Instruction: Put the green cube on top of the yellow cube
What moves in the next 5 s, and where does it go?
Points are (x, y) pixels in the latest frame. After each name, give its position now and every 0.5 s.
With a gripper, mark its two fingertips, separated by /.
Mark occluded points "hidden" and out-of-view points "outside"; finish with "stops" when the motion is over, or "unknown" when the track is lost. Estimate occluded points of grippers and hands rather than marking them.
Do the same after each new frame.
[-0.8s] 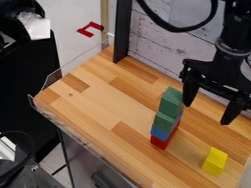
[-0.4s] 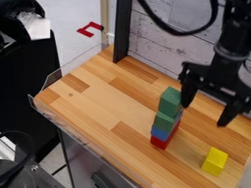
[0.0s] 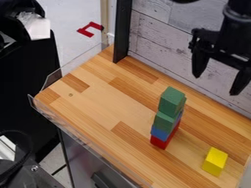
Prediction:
green cube: (171, 102) (171, 102) (171, 102) (171, 102) (171, 102) (172, 103) (172, 103) (170, 97) (196, 106) (222, 123) (229, 142)
black robot gripper: (196, 77)/(233, 94) (179, 77)/(216, 92) (162, 77)/(198, 90) (155, 82)/(191, 94) (155, 95)/(191, 108) (156, 108)/(186, 119) (155, 113)/(182, 121) (155, 107)/(180, 115) (178, 115)/(205, 126) (202, 131)/(231, 145) (210, 149)/(237, 162)

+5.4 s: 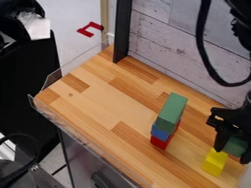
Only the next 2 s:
green cube: (236, 144) (227, 147) (222, 149) (223, 151) (220, 154)
black robot gripper: (217, 151)/(244, 164) (208, 154)/(234, 166) (204, 156)/(230, 168) (206, 159)/(231, 170) (203, 162)/(228, 173)

